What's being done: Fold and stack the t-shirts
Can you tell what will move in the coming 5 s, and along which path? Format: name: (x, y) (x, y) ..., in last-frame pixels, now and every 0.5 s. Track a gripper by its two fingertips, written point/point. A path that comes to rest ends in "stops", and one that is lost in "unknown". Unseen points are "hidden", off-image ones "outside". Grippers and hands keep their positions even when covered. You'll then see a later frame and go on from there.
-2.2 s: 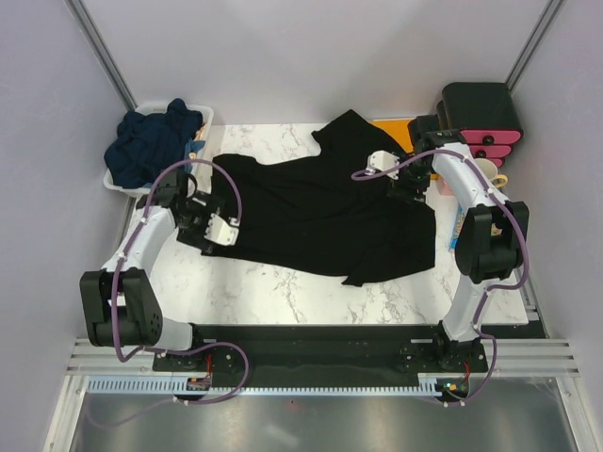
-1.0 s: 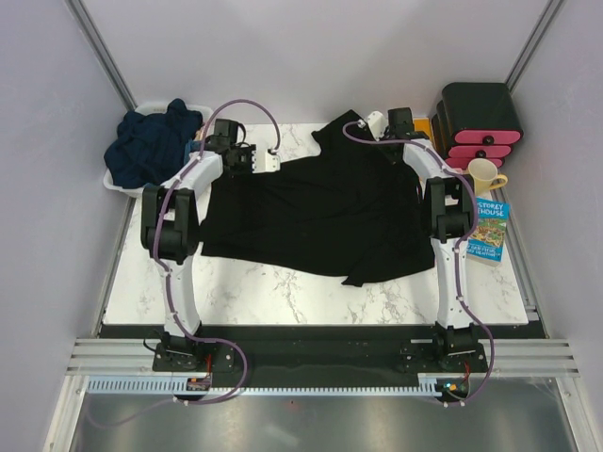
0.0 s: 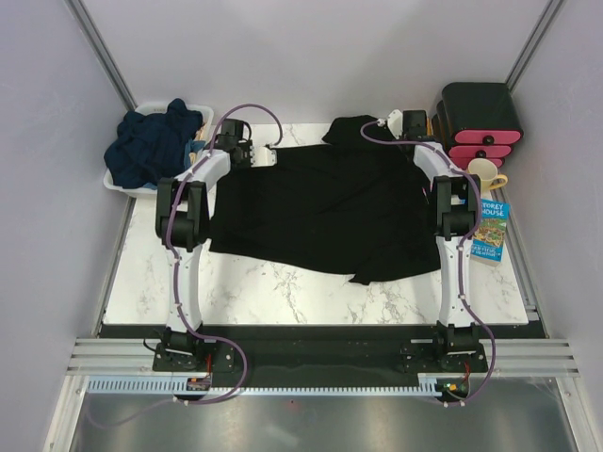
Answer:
robot's left gripper: (233, 157)/(233, 157) (230, 166)/(230, 166) (216, 168)/(216, 168) (215, 153)/(218, 169) (223, 173)/(220, 203) (235, 198)/(228, 227) (233, 200)/(226, 229) (235, 200)/(227, 228) (236, 199)/(228, 228) (237, 200)/(228, 228) (242, 207)/(233, 235)
robot's right gripper: (421, 151)/(421, 151) (423, 152)/(423, 152) (422, 158)/(427, 153) (418, 154)/(431, 141) (421, 205)/(423, 182) (389, 240)/(385, 222) (384, 236)/(383, 220) (392, 256)/(390, 242) (389, 253)/(388, 249) (390, 233)/(390, 233) (409, 230)/(409, 230)

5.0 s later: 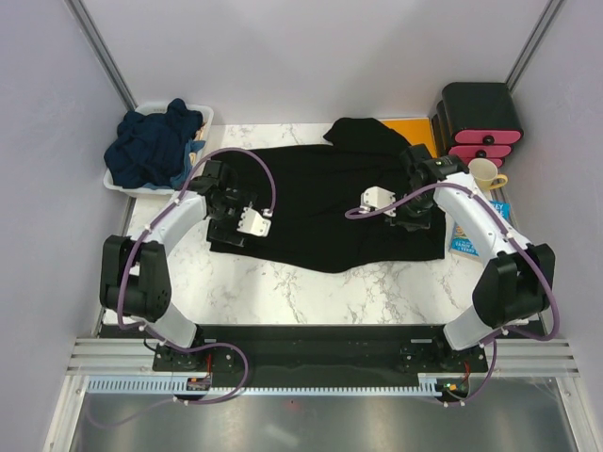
robot's left gripper: (242, 206)/(232, 235) (236, 212)/(228, 239) (229, 192)/(222, 219) (226, 204)/(218, 227) (223, 213)/(217, 228) (219, 226)/(219, 226) (224, 198)/(219, 219) (230, 249)/(223, 268) (232, 235)/(225, 253) (227, 247)/(226, 251) (223, 236)/(223, 236)
robot's right gripper: (409, 229)/(409, 229) (409, 228)/(409, 228) (407, 227)/(407, 227) (406, 224)/(406, 224) (406, 222)/(406, 222) (405, 221)/(405, 221) (407, 219)/(407, 219) (407, 217)/(407, 217) (406, 217)/(406, 217) (407, 216)/(407, 216) (409, 208)/(409, 208)

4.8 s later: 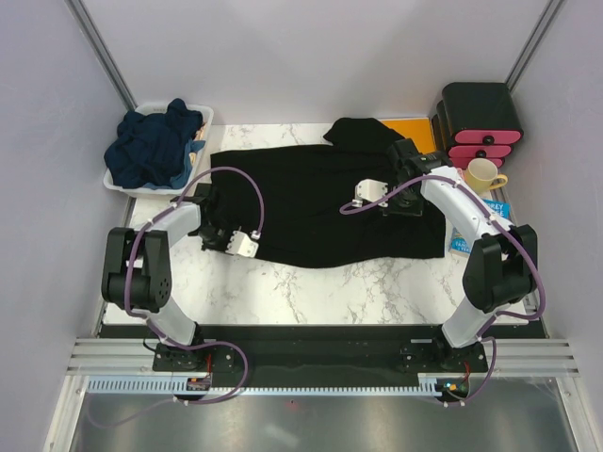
black t-shirt: (330, 198) (330, 190) (325, 200) (322, 209) (325, 204) (322, 200) stops
robot's left gripper: (225, 248)/(225, 248) (216, 217)/(216, 217) (210, 256)/(210, 256) (205, 277)/(205, 277) (207, 249)/(207, 249) (211, 247)/(211, 247) (213, 238)/(213, 238) (214, 236)/(214, 236) (213, 224)/(210, 233) (207, 214)/(204, 232) (212, 214)/(209, 232)
robot's right gripper: (408, 213)/(408, 213) (412, 197)/(412, 197) (432, 242)/(432, 242) (442, 273)/(442, 273) (420, 213)/(420, 213) (401, 174)/(401, 174) (395, 169)/(395, 169) (395, 170)/(395, 170) (398, 176)/(399, 158) (404, 171)/(408, 152) (368, 185)/(370, 179)

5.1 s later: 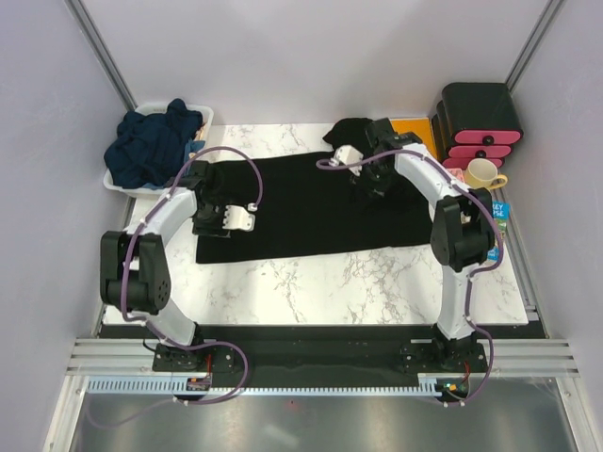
black t-shirt: (321, 198) (321, 198) (321, 198) (321, 201) (320, 211) (314, 232) (312, 245) stops
robot's left gripper: (213, 214)/(210, 233) (217, 252)/(211, 271) (219, 252)/(214, 267) (217, 254)/(217, 254) (208, 265)/(208, 265) (202, 295)/(202, 295) (198, 272)/(186, 289) (215, 222)/(208, 241) (220, 223)/(215, 243) (226, 224)/(220, 243) (228, 223)/(222, 243)
robot's right gripper: (372, 196)/(374, 188) (407, 234)/(407, 218) (408, 257)/(407, 240) (407, 252)/(407, 252) (414, 266)/(414, 266) (416, 292)/(416, 292) (417, 287)/(410, 266) (394, 218)/(400, 207) (391, 203)/(396, 196) (394, 243)/(398, 238) (386, 238)/(390, 234)

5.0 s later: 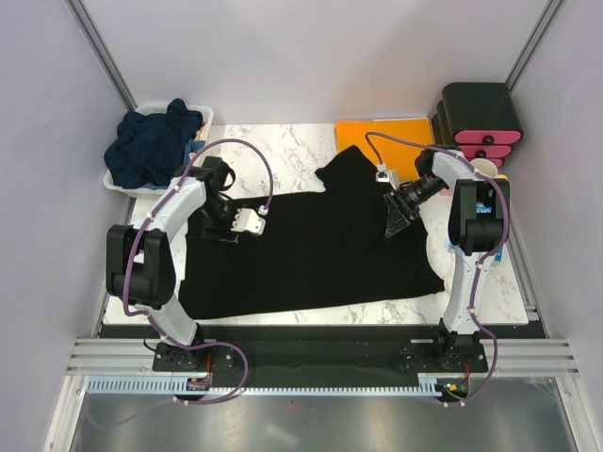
robot's right gripper: (386, 235)/(390, 231) (386, 231)/(389, 227) (391, 228)/(391, 228) (387, 222)/(387, 222) (400, 225)/(402, 211) (377, 210)/(381, 202) (376, 224)/(380, 219) (368, 234)/(371, 227) (372, 262)/(375, 254) (372, 254)/(374, 245) (361, 240)/(362, 238)

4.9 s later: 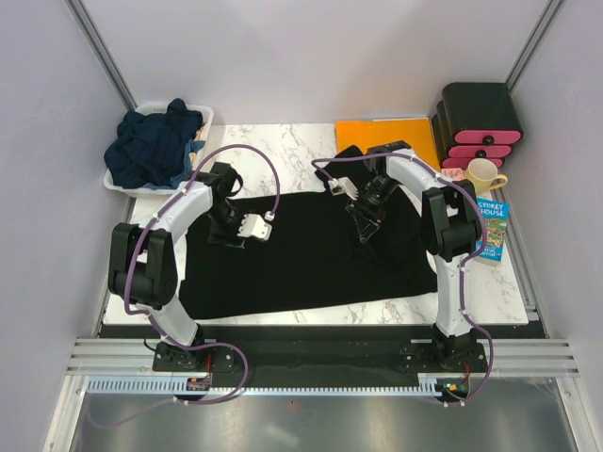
robot's left gripper: (236, 229)/(229, 248) (238, 228)/(231, 247) (239, 226)/(232, 245) (242, 225)/(235, 243) (243, 223)/(235, 242) stops
robot's right gripper: (361, 241)/(362, 236) (356, 233)/(356, 233) (359, 238)/(358, 233) (359, 200)/(360, 192) (371, 183)/(375, 174) (385, 244)/(388, 239) (381, 246)/(383, 242) (368, 246)/(369, 242) (373, 235)/(373, 235) (375, 214)/(375, 214) (381, 208)/(383, 198)

